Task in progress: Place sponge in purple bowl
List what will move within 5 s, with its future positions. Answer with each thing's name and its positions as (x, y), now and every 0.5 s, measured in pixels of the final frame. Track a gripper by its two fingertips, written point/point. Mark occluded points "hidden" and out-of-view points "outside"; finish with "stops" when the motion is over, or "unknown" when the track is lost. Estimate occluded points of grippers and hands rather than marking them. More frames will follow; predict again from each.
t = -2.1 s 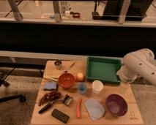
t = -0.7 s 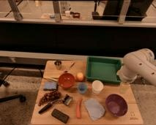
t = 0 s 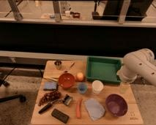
robot's right gripper: (122, 92)/(118, 74) (122, 92)/(118, 74) (122, 92)/(118, 74) (122, 92)/(118, 74) (122, 92)/(118, 74) (122, 92)/(118, 74) (122, 92)/(118, 74) (122, 92)/(118, 74) (122, 92)/(117, 74) (118, 94)/(113, 75) (113, 96)/(107, 77)

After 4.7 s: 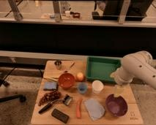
robot's right gripper: (116, 95)/(111, 76) (110, 98)/(105, 78) (104, 101)/(99, 80) (95, 103)/(92, 82) (89, 106)/(85, 84) (84, 107)/(81, 85) (80, 107)/(78, 86) (73, 108)/(72, 87) (66, 109)/(65, 87) (62, 108)/(63, 86) (59, 106)/(60, 85)

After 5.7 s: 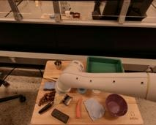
robot's right gripper: (55, 103)/(56, 83) (53, 101)/(54, 81) (52, 99)/(53, 80) (50, 98)/(52, 79) (48, 97)/(50, 79) (45, 96)/(48, 78) (42, 96)/(45, 78) (42, 94)/(46, 77) (42, 93)/(47, 78) (41, 94)/(47, 78) (41, 94)/(47, 79)

